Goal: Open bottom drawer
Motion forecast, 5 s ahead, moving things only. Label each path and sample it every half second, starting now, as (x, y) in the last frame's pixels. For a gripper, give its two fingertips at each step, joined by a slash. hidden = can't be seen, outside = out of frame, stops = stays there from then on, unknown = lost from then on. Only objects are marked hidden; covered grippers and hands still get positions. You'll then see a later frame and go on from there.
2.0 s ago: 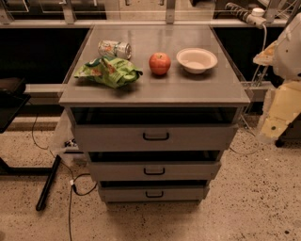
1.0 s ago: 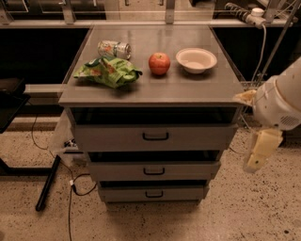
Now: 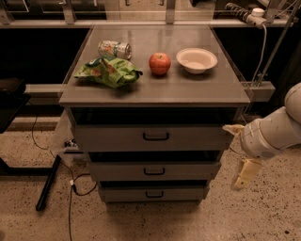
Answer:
robot gripper with yellow fingers: (223, 128)/(236, 189) (223, 144)/(230, 201) (225, 161)/(224, 212) (217, 166)/(215, 214) (214, 169)/(213, 216) (213, 171)/(212, 219) (208, 177)/(209, 225) (206, 183)/(205, 228) (205, 185)/(204, 230) (200, 184)/(199, 227) (196, 182)/(195, 222)

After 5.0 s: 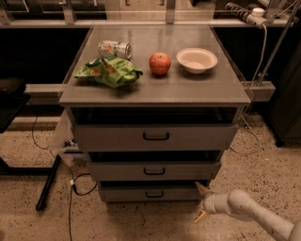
robot gripper with yellow fingers: (196, 182)/(195, 222) (194, 181)/(192, 217) (193, 179)/(189, 211) (192, 179)/(188, 212) (191, 179)/(188, 212) (189, 181)/(186, 205) (186, 185)/(186, 199) (187, 188)/(186, 201) (187, 187)/(186, 200) (188, 188)/(187, 201) (190, 191)/(190, 203)

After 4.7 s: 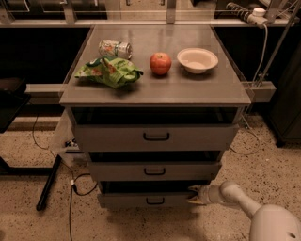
grey drawer with black handle: (154, 195) (154, 197) (154, 200) (154, 200) (154, 201) (154, 201) (154, 201) (154, 202) (154, 203) (154, 205) (154, 206)
robot gripper with yellow fingers: (189, 188)/(188, 201) (191, 192)/(190, 205) (194, 196)/(193, 208) (194, 199)/(193, 210) (195, 201)/(194, 212) (195, 202)/(194, 212) (196, 201)/(195, 215) (198, 202)/(197, 218) (198, 207)/(197, 217) (198, 209)/(197, 219) (198, 212)/(197, 222)

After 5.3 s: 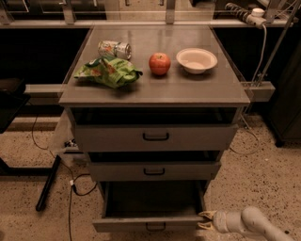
robot gripper with yellow fingers: (198, 214)/(198, 224) (198, 213)/(197, 223) (197, 211)/(196, 227) (197, 205)/(198, 236) (197, 204)/(198, 236) (196, 209)/(196, 229) (197, 213)/(197, 224) (197, 218)/(197, 228) (198, 222)/(197, 233) stops

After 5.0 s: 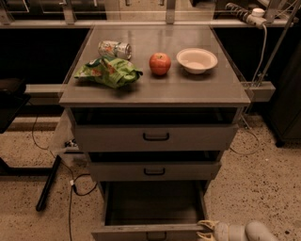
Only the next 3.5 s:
robot gripper with yellow fingers: (198, 223)/(197, 233) (198, 223)/(198, 233) (199, 223)/(198, 234) (200, 228)/(199, 237) (201, 230)/(199, 239) (200, 228)/(199, 239) (200, 225)/(198, 239) (207, 215)/(204, 239)

